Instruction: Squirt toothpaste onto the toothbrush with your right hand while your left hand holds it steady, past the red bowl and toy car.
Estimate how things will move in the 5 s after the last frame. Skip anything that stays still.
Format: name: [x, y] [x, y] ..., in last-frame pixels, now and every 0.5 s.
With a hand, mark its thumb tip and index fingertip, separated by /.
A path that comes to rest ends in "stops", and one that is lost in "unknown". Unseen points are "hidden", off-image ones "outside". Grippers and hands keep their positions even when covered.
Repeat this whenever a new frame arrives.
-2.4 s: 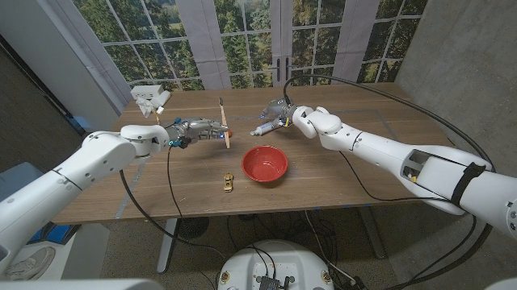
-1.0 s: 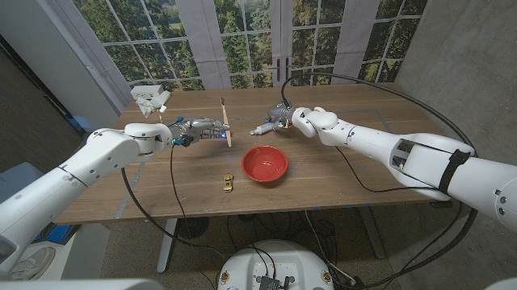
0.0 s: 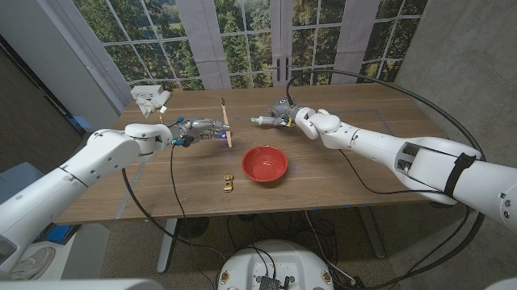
wooden toothbrush: [226, 122] [226, 124] [225, 125] [229, 126] [232, 125] [236, 124] stops
white toothpaste tube: [271, 121] [270, 115] [270, 109] [269, 104] [266, 99] [262, 95] [258, 94] [256, 94] stops
left robot hand: [229, 127]/[225, 124] [229, 128]/[224, 125] [229, 129]/[224, 126] [231, 129]/[227, 127] [235, 128]/[230, 126] [238, 127]/[233, 124] [241, 127]/[236, 124] stops
right robot hand: [272, 122]/[269, 116] [272, 117]/[269, 110] [272, 112]/[268, 104] [271, 107]/[266, 99] [269, 102]/[263, 94] [265, 98]/[260, 91] [262, 97]/[256, 89] [259, 97]/[254, 90] stops

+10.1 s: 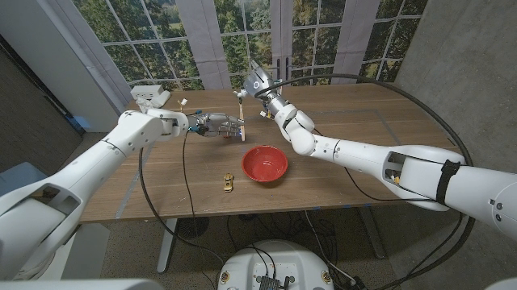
white toothpaste tube: [250, 90] [251, 91] [251, 92] [251, 91] [253, 88] [255, 84] [255, 84] [254, 84] [257, 85] [258, 85] [261, 96]
right robot hand: [254, 93]/[246, 86] [254, 94]/[247, 87] [254, 94]/[247, 88] [254, 93]/[248, 87] [256, 91]/[250, 84] [259, 87]/[253, 80] [260, 88]/[255, 79] [261, 89]/[257, 79] [263, 89]/[261, 79] [263, 89]/[262, 79] [264, 90]/[265, 81]

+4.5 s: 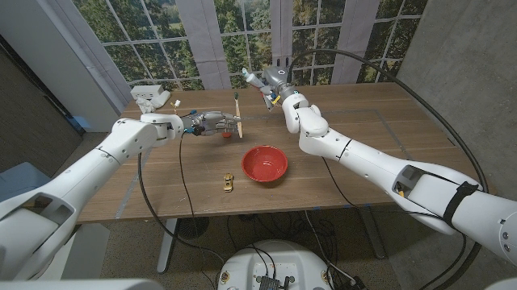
wooden toothbrush: [238, 115] [238, 116] [238, 116] [238, 117] [240, 118] [241, 120] [245, 122] [251, 125] [256, 130] [260, 133] [263, 138]
white toothpaste tube: [258, 85] [261, 96] [264, 106] [267, 116] [265, 127] stops
left robot hand: [242, 119]/[236, 116] [241, 120]/[236, 117] [241, 120]/[236, 117] [241, 121]/[236, 118] [242, 121]/[237, 118] [243, 123]/[238, 120] [247, 127]/[243, 123] [253, 130]/[249, 126] [258, 135]/[254, 130] [261, 139]/[258, 133] [263, 144]/[260, 138]
right robot hand: [263, 89]/[262, 79] [264, 90]/[265, 81] [266, 92]/[268, 82] [268, 93]/[271, 84] [278, 95]/[280, 86] [282, 95]/[285, 87] [283, 95]/[287, 87] [284, 95]/[288, 88] [288, 97]/[292, 90] [291, 97]/[295, 91] [293, 97]/[297, 91]

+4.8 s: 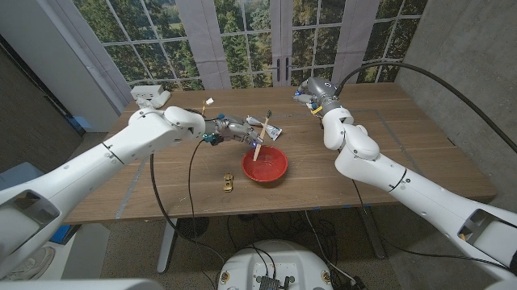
wooden toothbrush: [262, 135] [264, 141] [265, 144] [268, 147] [269, 149] [270, 149] [272, 150] [273, 155] [272, 160] stops
left robot hand: [263, 141]/[259, 135] [264, 147]/[262, 141] [265, 150]/[263, 144] [267, 153]/[265, 147] [268, 156]/[266, 150] [269, 155]/[268, 150] [270, 153]/[269, 148] [268, 150]/[269, 145] [266, 147]/[267, 139] [269, 137]/[265, 121] [267, 124]/[256, 106]

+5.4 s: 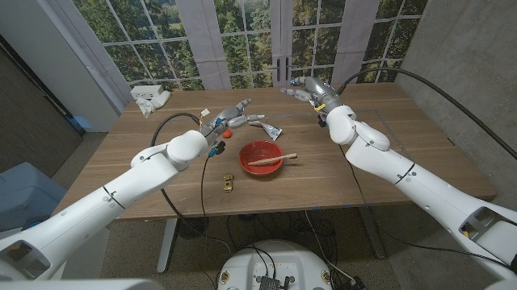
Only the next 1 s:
left robot hand: [264, 116]/[250, 100] [256, 108]/[244, 97] [239, 109]/[237, 96]
right robot hand: [280, 90]/[291, 81] [282, 85]/[288, 81] [293, 80]/[294, 75]

